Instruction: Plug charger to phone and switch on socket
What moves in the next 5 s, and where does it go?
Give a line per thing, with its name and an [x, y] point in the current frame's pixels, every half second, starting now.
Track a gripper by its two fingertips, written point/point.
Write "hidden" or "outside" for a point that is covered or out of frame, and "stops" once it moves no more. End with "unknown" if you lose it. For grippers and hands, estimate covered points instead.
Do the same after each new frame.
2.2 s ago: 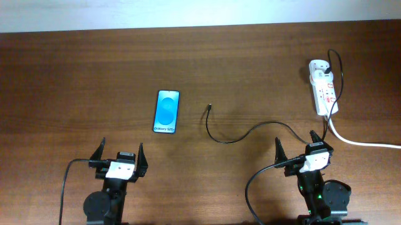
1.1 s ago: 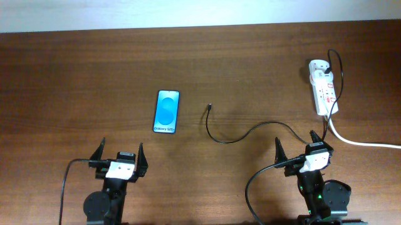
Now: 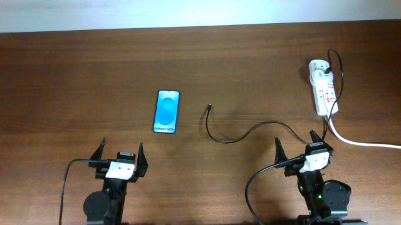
smartphone with blue screen: [166, 112] [166, 112] [166, 112] [166, 112] [166, 112] [166, 112] [166, 112] [166, 112] [166, 112] [170, 108] [176, 102]
robot's left gripper: [105, 139]/[140, 144] [105, 139]/[140, 144] [105, 139]/[140, 144] [108, 138]/[142, 144] [114, 121]/[149, 130] [121, 74]/[151, 79] [138, 68]/[168, 71] [155, 105]/[181, 107] [155, 112]/[181, 113] [158, 112]/[179, 112] [167, 102]/[188, 96]
robot's right gripper: [278, 138]/[311, 132] [278, 138]/[311, 132] [278, 138]/[311, 132] [278, 137]/[311, 130] [277, 132]/[311, 122] [274, 101]/[305, 92] [257, 100]/[280, 97] [255, 102]/[282, 101] [255, 105]/[283, 104] [256, 106]/[283, 105] [256, 98]/[282, 102]

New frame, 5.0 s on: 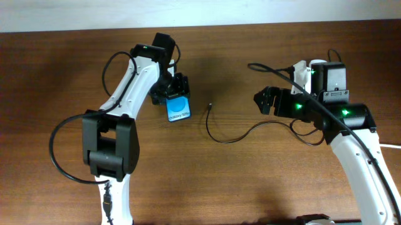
smartphone with blue screen: [176, 102] [179, 96] [202, 86] [183, 97] [187, 104] [201, 83] [216, 31] [214, 31] [211, 30] [202, 36] [186, 51]
robot's left gripper: [167, 102]/[188, 96] [176, 106]/[187, 87] [198, 96]/[203, 72] [179, 109]/[188, 88] [183, 112]/[194, 92] [183, 91]/[183, 91] [200, 57]/[201, 52] [208, 27]/[211, 19] [210, 17]/[213, 10] [208, 13]/[208, 11] [213, 14]/[213, 12]
robot's right gripper: [256, 98]/[282, 102] [228, 95]/[250, 102] [231, 94]/[253, 101] [192, 99]/[210, 102] [191, 101]/[197, 102] [215, 88]/[215, 88] [233, 34]/[233, 35] [227, 36]/[227, 37] [224, 35]/[224, 36] [217, 39]/[217, 39] [215, 35]/[218, 48]

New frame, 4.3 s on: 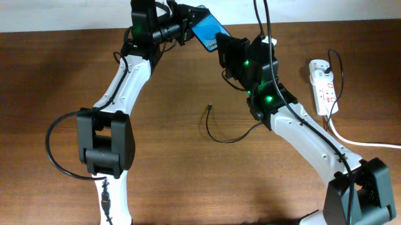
smartphone with blue screen: [208, 29] [192, 45] [176, 61] [170, 67] [170, 65] [170, 64] [185, 64] [194, 44] [194, 45] [197, 46] [197, 47]
black charger cable: [279, 122] [279, 122] [279, 122] [279, 122] [280, 121] [283, 115] [292, 120] [273, 117] [271, 114] stops
robot's left gripper: [208, 16]/[208, 11] [209, 13]/[209, 11] [180, 49]/[181, 48] [177, 52]/[177, 51] [177, 52]/[177, 50] [178, 49]/[178, 48] [195, 48]/[195, 47] [201, 26]/[202, 25] [202, 27]/[202, 26] [207, 29]/[207, 28] [208, 29]/[208, 28]
robot's right gripper: [217, 39]/[217, 39] [213, 40]/[214, 45] [229, 60]/[243, 73] [212, 108]/[219, 112] [203, 109]/[208, 112] [217, 84]/[217, 84] [241, 100]/[241, 100] [199, 98]/[199, 98] [198, 87]/[198, 87] stops

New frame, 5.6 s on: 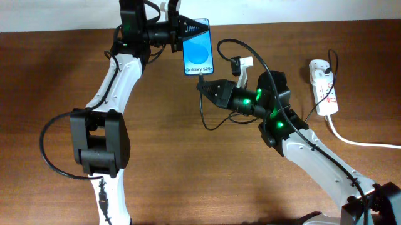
smartphone with blue screen: [197, 47] [197, 47] [197, 47] [197, 47] [197, 47] [197, 48] [197, 48] [198, 49] [191, 72] [184, 98] [184, 103]
black charger cable: [271, 112] [271, 113] [271, 113] [271, 113] [271, 114] [271, 114] [271, 114] [270, 113] [262, 126] stops
robot's left gripper: [206, 29]/[206, 28] [206, 29]/[206, 28] [206, 29]/[207, 28] [208, 30]/[208, 29] [207, 30]/[207, 29] [207, 30]/[207, 29] [208, 30]/[208, 29] [209, 31]/[209, 30] [202, 55]/[203, 54] [191, 89]/[192, 89] [184, 89]/[196, 86]
robot's right gripper: [199, 86]/[199, 86] [197, 88]/[197, 88] [198, 88]/[198, 88] [197, 87]/[197, 87] [195, 90]/[195, 90] [197, 89]/[197, 89] [197, 88]/[197, 88] [199, 82]/[201, 83] [225, 79]/[237, 88] [235, 94]/[258, 98] [235, 94]/[258, 99]

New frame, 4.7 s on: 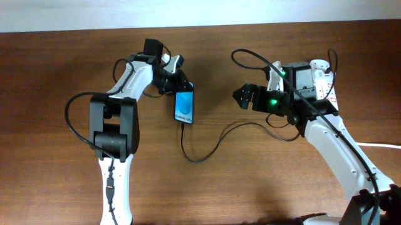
robot's left gripper: [188, 91]/[192, 89] [176, 90]/[190, 88] [149, 70]/[164, 69] [131, 60]/[163, 60] stops
robot's right gripper: [235, 94]/[258, 99] [235, 94]/[258, 99] [246, 94]/[267, 100] [357, 82]/[381, 102] [347, 82]/[366, 97] [332, 83]/[353, 96] [331, 85]/[350, 100] [329, 86]/[348, 99] [363, 50]/[395, 64] [298, 83]/[333, 84] [279, 130]/[313, 121]

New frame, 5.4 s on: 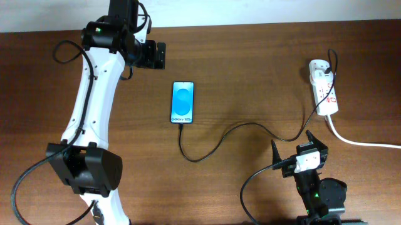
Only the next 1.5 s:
robot's left gripper: [130, 59]/[162, 60] [122, 56]/[154, 57] [102, 135]/[137, 136] [101, 142]/[136, 142]

